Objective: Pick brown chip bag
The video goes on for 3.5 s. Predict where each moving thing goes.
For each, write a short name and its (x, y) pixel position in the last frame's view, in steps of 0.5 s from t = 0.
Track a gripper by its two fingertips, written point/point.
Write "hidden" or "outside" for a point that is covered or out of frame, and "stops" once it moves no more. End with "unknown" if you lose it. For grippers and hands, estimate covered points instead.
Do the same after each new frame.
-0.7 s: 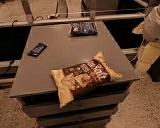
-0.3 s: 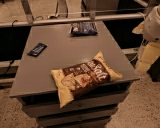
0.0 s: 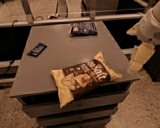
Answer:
brown chip bag: (84, 78) (84, 78) (84, 78) (84, 78) (84, 78) (83, 78) (85, 71) (88, 64)
robot gripper: (130, 72)/(127, 33) (109, 73)/(108, 38) (99, 78)/(100, 45) (95, 83)/(97, 52) (93, 83)/(94, 58) (92, 77)/(93, 63) (92, 64)/(94, 56) (94, 54)/(95, 48)

